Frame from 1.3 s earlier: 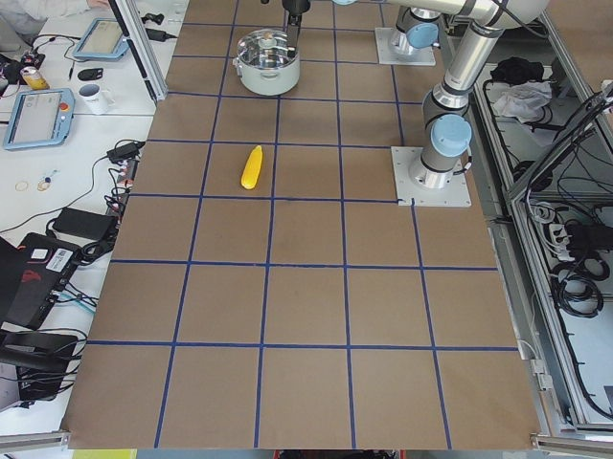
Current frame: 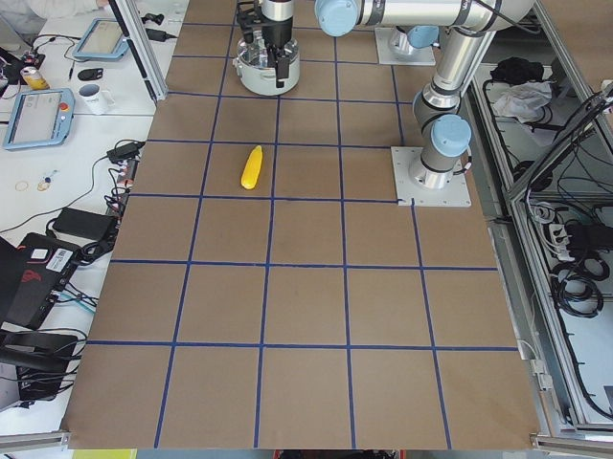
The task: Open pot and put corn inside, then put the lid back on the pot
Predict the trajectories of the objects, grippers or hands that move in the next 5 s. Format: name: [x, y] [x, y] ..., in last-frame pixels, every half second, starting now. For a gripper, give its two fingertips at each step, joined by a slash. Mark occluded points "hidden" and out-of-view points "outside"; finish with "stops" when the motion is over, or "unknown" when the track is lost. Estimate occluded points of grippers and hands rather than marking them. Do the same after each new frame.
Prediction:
glass pot lid: [267, 48] [267, 48] [267, 48] [267, 48] [267, 48] [267, 48] [267, 38] [268, 22] [268, 6] hidden hidden
robot's left gripper: [280, 87]/[272, 68] [278, 121]/[254, 108] [263, 123]/[236, 115] [248, 145]/[222, 141] [247, 156]/[221, 154] [250, 161]/[225, 160] [262, 166]/[237, 167] [264, 168]/[240, 169] [265, 171]/[241, 171] [262, 171]/[243, 172] [257, 165]/[246, 165]
robot's right gripper: outside [263, 16]/[266, 4] [261, 37]/[265, 24] [266, 43]/[269, 30] [266, 44]/[270, 31] [268, 46]/[271, 34] [269, 45]/[271, 37] [268, 40]/[269, 33] [268, 10]/[269, 4] outside outside

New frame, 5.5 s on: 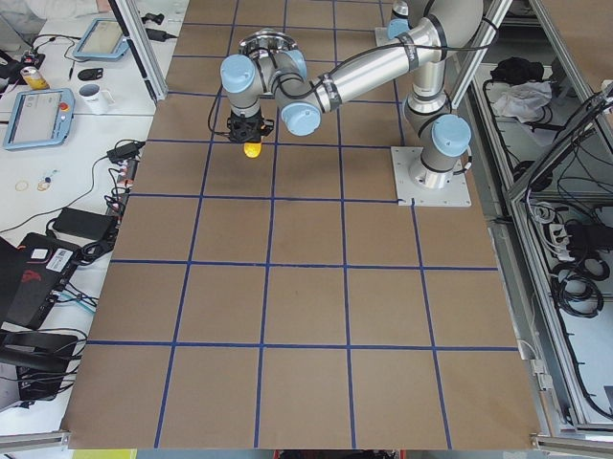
yellow corn cob: [254, 136] [253, 111] [252, 85] [253, 60] [254, 44] [259, 47] [263, 50] [267, 54] [270, 60] stops
robot's left gripper: [259, 141]/[250, 140] [259, 117]/[250, 115] [257, 91]/[248, 87] [254, 60]/[246, 56] [253, 42]/[246, 38] [264, 42]/[256, 39] [267, 46]/[260, 43] [271, 46]/[261, 43] [276, 40]/[257, 35] [275, 36]/[254, 22] [261, 50]/[245, 28]

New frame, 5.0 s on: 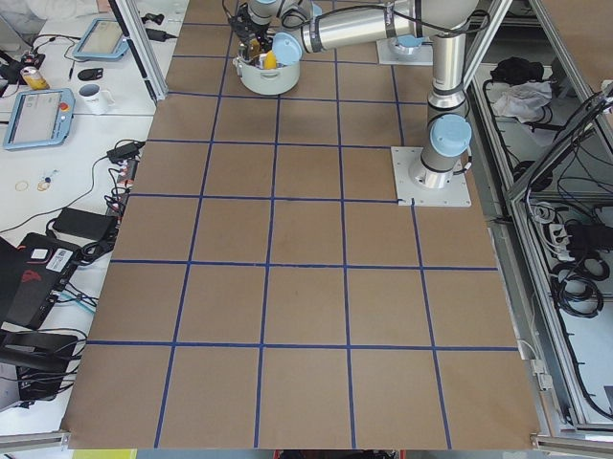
glass pot lid: hidden hidden [263, 32] [263, 42] [265, 45] stops
robot's left gripper: [261, 50]/[245, 28] [258, 83]/[250, 61] [272, 80]/[265, 60] [280, 78]/[274, 58] [278, 88]/[275, 69] [280, 90]/[278, 72] [288, 84]/[286, 66] stops
robot's right gripper: outside [266, 1]/outside [263, 26]/[267, 20] [263, 36]/[267, 30] [264, 40]/[268, 34] stops

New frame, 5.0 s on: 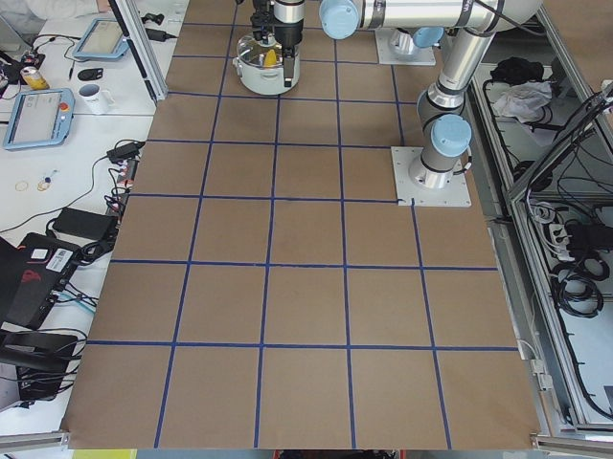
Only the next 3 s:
robot's right gripper: [267, 43]/[271, 37] [267, 43]/[272, 37] [267, 44]/[273, 35] [263, 33]/[271, 22] outside outside outside

